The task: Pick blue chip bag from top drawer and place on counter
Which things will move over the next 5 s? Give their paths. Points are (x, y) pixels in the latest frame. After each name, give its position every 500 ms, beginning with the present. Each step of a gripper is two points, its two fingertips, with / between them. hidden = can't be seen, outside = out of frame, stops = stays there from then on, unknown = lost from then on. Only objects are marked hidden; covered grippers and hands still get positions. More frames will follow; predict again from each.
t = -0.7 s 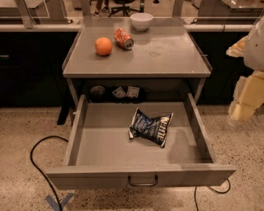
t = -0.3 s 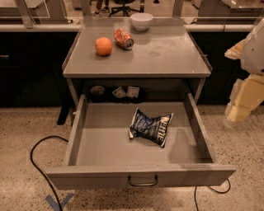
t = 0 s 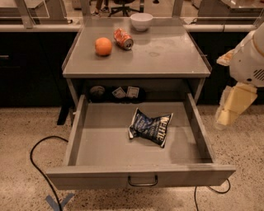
blue chip bag: (151, 127) (151, 127) (151, 127) (151, 127) (151, 127) (151, 127) (151, 127) (149, 129) (148, 132) (148, 128) (148, 107)
robot gripper: (218, 127)/(217, 61) (193, 128)/(197, 71) (175, 126)/(181, 79) (170, 131)/(176, 88) (164, 136)/(170, 96) (157, 142)/(163, 102) (148, 150)/(153, 110) (144, 154)/(148, 119) (143, 148)/(145, 127) (144, 132)/(145, 123) (145, 107)/(146, 100)

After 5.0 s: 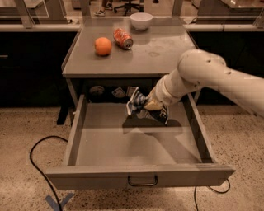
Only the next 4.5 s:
blue chip bag: (148, 107) (144, 82) (140, 58) (146, 42) (155, 34) (161, 45) (163, 50) (163, 52) (163, 54) (161, 54)
robot gripper: (145, 107)/(146, 100) (141, 82)/(143, 73) (138, 57)/(140, 46) (143, 42)/(145, 32) (151, 34)/(153, 26) (157, 44)/(158, 37) (159, 50)/(159, 42) (158, 52)/(159, 44) (158, 55)/(160, 47) (155, 61)/(161, 40)

